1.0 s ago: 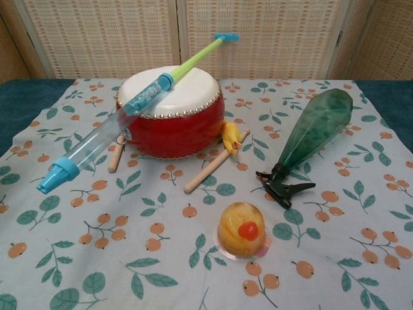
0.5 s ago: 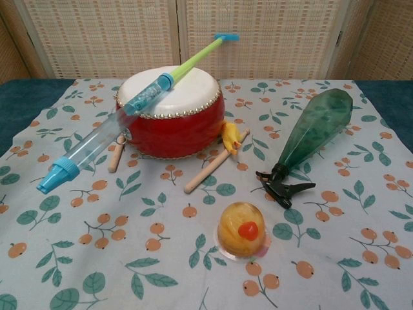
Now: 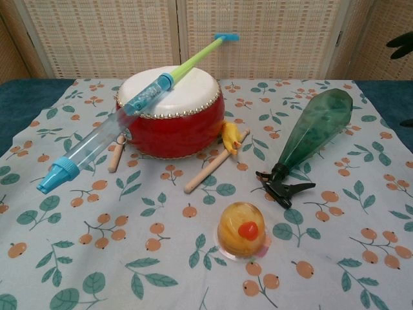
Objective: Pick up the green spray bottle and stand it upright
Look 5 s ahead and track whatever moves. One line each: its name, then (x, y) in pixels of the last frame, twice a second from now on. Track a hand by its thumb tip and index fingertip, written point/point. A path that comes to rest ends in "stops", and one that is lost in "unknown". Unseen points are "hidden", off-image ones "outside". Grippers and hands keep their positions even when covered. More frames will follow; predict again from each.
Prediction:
green spray bottle: (310, 138) (310, 138) (310, 138) (310, 138) (313, 140) (313, 131) (335, 101) (349, 78) (350, 77) (349, 83) (352, 85)
right robot hand: (400, 124)/(392, 57) (351, 154)/(325, 115) (322, 159)/(295, 129) (308, 166)/(284, 140) (306, 167)/(292, 145) (306, 154)/(298, 129) (327, 110)/(332, 81) (349, 79)/(358, 50) (357, 61)/(374, 33) (360, 50)/(382, 23) (362, 51)/(384, 23)
left robot hand: outside outside outside outside outside outside (0, 177)/(6, 105) (1, 179)/(10, 107) (3, 181)/(13, 108) (5, 183)/(16, 109) (6, 183)/(18, 110)

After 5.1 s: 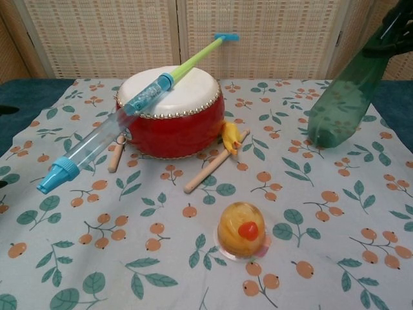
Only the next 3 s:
green spray bottle: (353, 85) (345, 85) (344, 88) (338, 90) (335, 92) (333, 92) (332, 92)
right robot hand: (363, 52)/(384, 23) (354, 47)/(374, 19) (348, 50)/(370, 20) (343, 54)/(364, 23) (341, 58)/(361, 25) (350, 71)/(363, 35) (378, 96)/(388, 73)

